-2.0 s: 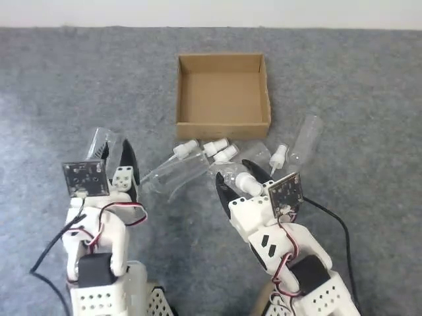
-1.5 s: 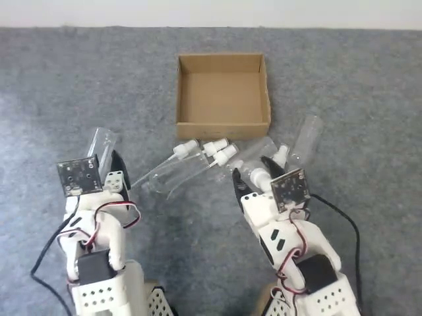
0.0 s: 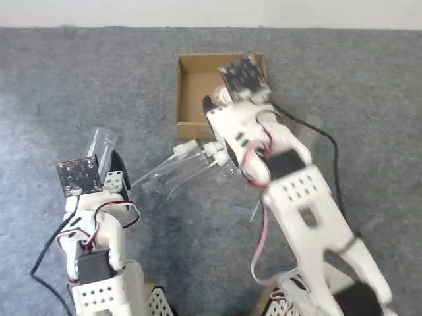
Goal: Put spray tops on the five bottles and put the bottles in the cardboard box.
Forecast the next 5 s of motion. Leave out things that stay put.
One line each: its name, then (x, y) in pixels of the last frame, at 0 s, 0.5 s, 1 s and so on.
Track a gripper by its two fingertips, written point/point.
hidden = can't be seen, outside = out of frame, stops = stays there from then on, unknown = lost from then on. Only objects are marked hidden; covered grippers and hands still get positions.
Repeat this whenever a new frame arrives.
clear bottle with white spray top: (222, 99) (208, 79) hidden hidden hidden (191, 65) (192, 65) (192, 65) (192, 64) stops
right gripper: (206, 95)/(235, 86) (192, 79)/(220, 70) (186, 74)/(213, 67) (180, 68)/(207, 61) (175, 61)/(203, 55) (174, 58)/(203, 52) (175, 59)/(203, 53) (176, 59)/(204, 53) (175, 59)/(203, 53) (175, 58)/(203, 53) (179, 68)/(206, 61)

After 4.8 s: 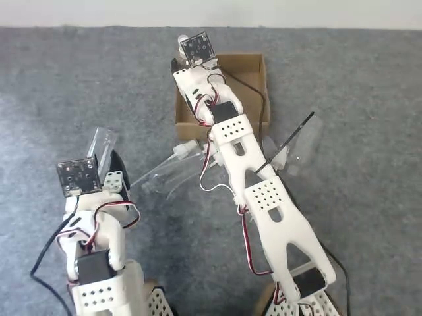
left gripper: (96, 153)/(113, 149) (96, 153)/(113, 149) (96, 153)/(113, 149) (96, 153)/(113, 149) (96, 153)/(113, 149) (96, 153)/(113, 149) (96, 153)/(113, 149) (96, 153)/(113, 149) (96, 153)/(113, 149) (96, 153)/(113, 149) (87, 156)/(104, 151)
right gripper: (174, 58)/(202, 53) (185, 83)/(212, 74) (187, 89)/(214, 80) (190, 92)/(216, 83) (193, 95)/(217, 86) (194, 96)/(218, 88) (190, 96)/(221, 86) (188, 93)/(221, 83) (190, 95)/(221, 85) (190, 96)/(222, 86) (167, 114)/(199, 101)

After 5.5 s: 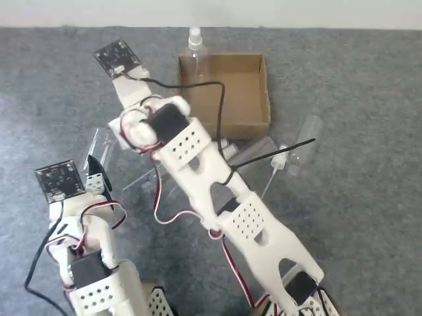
left gripper: (72, 161)/(89, 155) (43, 182)/(59, 172) (25, 199)/(40, 188) (24, 202)/(38, 192) stops
right gripper: (129, 144)/(161, 124) (105, 162)/(137, 139) (91, 169)/(126, 137) (90, 173)/(128, 136) (104, 176)/(139, 142) (105, 170)/(140, 136) (102, 161)/(139, 124) (127, 157)/(161, 130) (131, 142)/(167, 115) (175, 134)/(215, 114) (238, 131)/(280, 120)

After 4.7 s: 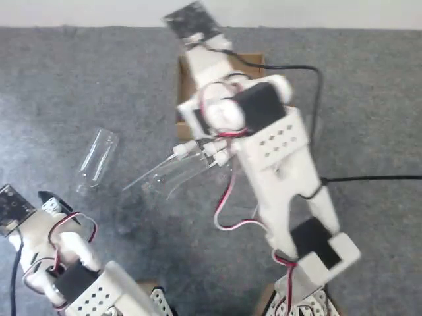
clear open bottle: (305, 144) hidden (305, 144) (305, 144) (311, 147) (321, 162) (324, 175) (322, 165) (320, 156) (324, 152) (322, 149)
right gripper: (196, 132)/(239, 115) (265, 130)/(308, 123) (303, 125)/(342, 128) (298, 129)/(333, 131) (303, 137)/(335, 140) (322, 154)/(353, 161) (335, 163)/(368, 171) (341, 164)/(374, 161) (332, 169)/(359, 148) (319, 173)/(339, 141) (312, 170)/(327, 136)

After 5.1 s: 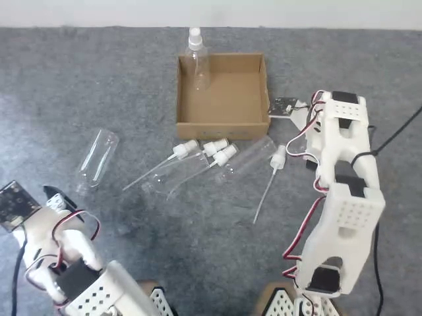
right gripper: (311, 169)/(325, 135) (308, 173)/(323, 137) (306, 186)/(318, 146) (301, 199)/(311, 156) (293, 208)/(302, 163) (287, 203)/(302, 161) (279, 198)/(297, 159) (284, 199)/(301, 162) (287, 200)/(304, 166) (289, 200)/(306, 171) (289, 200)/(308, 175)

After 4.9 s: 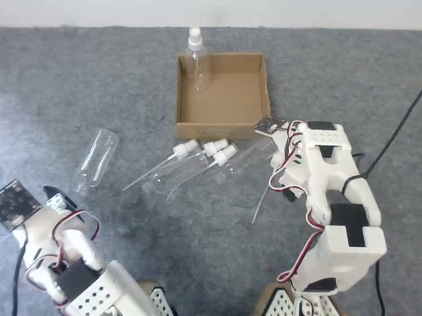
clear open bottle: hidden hidden hidden hidden hidden hidden (278, 166) (309, 164) (361, 168) (374, 170) (379, 171)
left gripper: (28, 196)/(43, 186) (28, 196)/(43, 186) (28, 196)/(43, 186) (28, 196)/(43, 186) (28, 196)/(43, 186) (28, 196)/(43, 186) (43, 170)/(61, 161) (86, 144)/(108, 138) (159, 135)/(178, 132) (205, 136)/(226, 134) (244, 143)/(266, 146)
right gripper: (290, 201)/(309, 175) (284, 199)/(304, 176) (255, 200)/(276, 180) (242, 204)/(266, 184) (232, 179)/(257, 161) (230, 177)/(257, 158) (251, 164)/(280, 148) (288, 151)/(324, 146) (345, 148)/(380, 161) (358, 150)/(392, 165) (364, 150)/(398, 167)

